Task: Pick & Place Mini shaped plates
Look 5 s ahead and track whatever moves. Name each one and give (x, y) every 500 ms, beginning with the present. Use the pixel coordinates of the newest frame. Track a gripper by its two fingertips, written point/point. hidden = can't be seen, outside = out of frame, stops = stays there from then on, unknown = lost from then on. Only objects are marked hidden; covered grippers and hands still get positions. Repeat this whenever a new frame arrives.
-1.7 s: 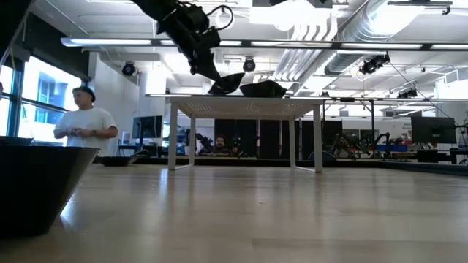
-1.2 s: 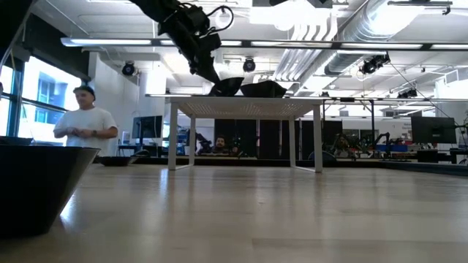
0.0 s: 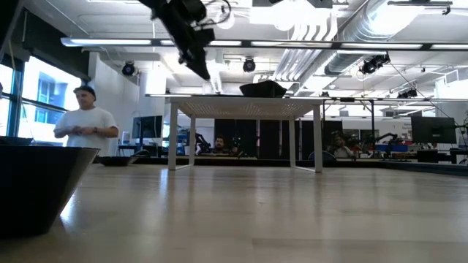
small black shaped plate: (116, 161) (116, 161) (116, 161) (116, 161) (116, 161) (114, 158) (111, 154) (107, 150) (136, 77) (186, 44) (215, 57)
robot's left gripper: (208, 79)/(209, 79) (191, 60)/(191, 60) (147, 94)/(147, 94) (127, 134)/(132, 135) (118, 153)/(123, 156) (121, 156)/(123, 158) (119, 160)/(120, 161) (115, 146)/(115, 146) (141, 72)/(141, 72) (187, 40)/(187, 40) (217, 52)/(217, 52)
robot's right gripper: (272, 2)/(272, 3) (262, 10)/(262, 10) (291, 13)/(291, 13) (293, 9)/(293, 9) stops

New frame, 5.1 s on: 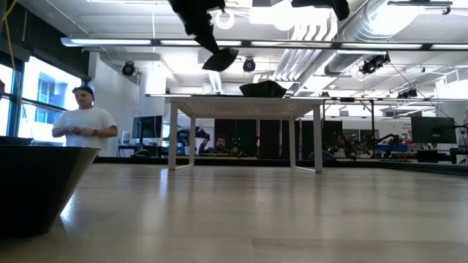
small black shaped plate: (221, 60) (225, 73) (229, 86) (231, 94) hidden hidden hidden hidden hidden hidden hidden
robot's left gripper: (220, 56)/(220, 56) (225, 71)/(225, 71) (227, 87)/(227, 87) (229, 84)/(229, 86) (227, 88)/(227, 88) (216, 44)/(216, 44) (182, 55)/(182, 55) (177, 71)/(177, 71) stops
robot's right gripper: (292, 6)/(292, 6) (291, 4)/(291, 4) (291, 4)/(291, 4) (291, 4)/(291, 4) (291, 4)/(291, 4) (294, 22)/(294, 22) (346, 66)/(346, 66) (413, 112)/(408, 116) outside outside outside

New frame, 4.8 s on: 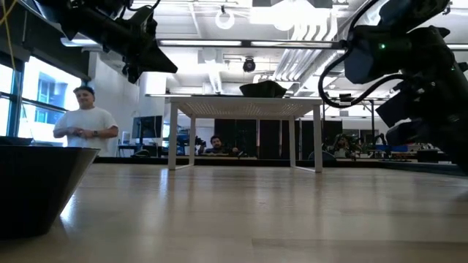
small black shaped plate: hidden hidden (450, 96) hidden (275, 58) hidden hidden hidden hidden hidden hidden
robot's left gripper: (177, 70)/(177, 70) (177, 70)/(177, 70) (178, 70)/(178, 70) (178, 70)/(178, 70) (178, 68)/(178, 68) (178, 68)/(178, 68) (178, 68)/(178, 68) (178, 68)/(178, 68) (178, 68)/(178, 68) (173, 75)/(173, 75) (152, 79)/(152, 79)
robot's right gripper: outside outside (422, 70)/(422, 70) (296, 5)/(296, 5) (278, 69)/(278, 69) (282, 93)/(282, 93) (277, 94)/(277, 94) (277, 96)/(278, 96) (276, 94)/(279, 98) (271, 62)/(271, 63) (298, 15)/(298, 15)

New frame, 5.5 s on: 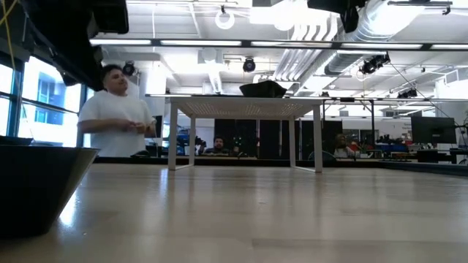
black angular bowl: (20, 190) (20, 190) (20, 190) (15, 178) (135, 139) (243, 127) (268, 143) (274, 164) (275, 168) stops
robot's left gripper: (100, 90)/(98, 83) (52, 121)/(44, 111) (31, 150)/(21, 140) (0, 166)/outside (124, 118)/(124, 118) (228, 123)/(228, 123) (245, 152)/(246, 151) (246, 141)/(252, 135) (230, 77)/(231, 77) (189, 72)/(189, 72) (187, 60)/(187, 60)
robot's right gripper: (307, 5)/(307, 5) (308, 4)/(308, 4) (310, 8)/(310, 8) (310, 9)/(310, 9) (310, 10)/(310, 10) (311, 10)/(311, 10) (311, 12)/(311, 12) (312, 15)/(312, 15) (312, 13)/(312, 13) (305, 29)/(306, 29) (324, 64)/(325, 65)

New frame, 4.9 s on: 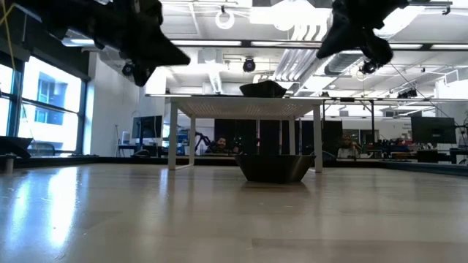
black angular bowl: (275, 168) (275, 168) (276, 168) (261, 134) (263, 45) (263, 55) (262, 86) stops
robot's left gripper: (190, 63)/(190, 63) (171, 70)/(171, 70) (168, 75)/(168, 75) (168, 71)/(168, 71) (167, 61)/(167, 61) (167, 61)/(167, 61) (167, 61)/(167, 61) (167, 61)/(167, 61) (165, 54)/(165, 54) (166, 65)/(166, 65) (165, 72)/(165, 72)
robot's right gripper: (316, 56)/(316, 56) (326, 109)/(334, 114) (302, 169)/(310, 173) (293, 157)/(294, 158) (276, 34)/(276, 35) (278, 69)/(279, 69) (276, 77)/(277, 78) (278, 71)/(281, 73) (263, 38)/(263, 38) (319, 45)/(319, 45) (342, 54)/(341, 55)

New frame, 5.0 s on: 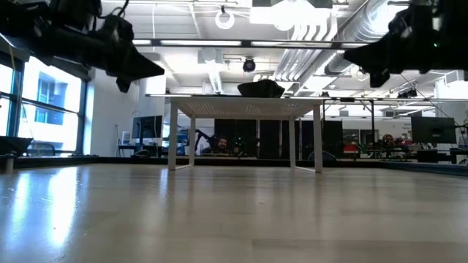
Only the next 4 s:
robot's left gripper: (165, 72)/(165, 72) (149, 65)/(149, 65) (134, 80)/(134, 80) (131, 91)/(131, 91) stops
robot's right gripper: (342, 54)/(341, 55) (356, 64)/(355, 65) (358, 61)/(357, 62) (355, 67)/(355, 67) (355, 73)/(355, 74) stops

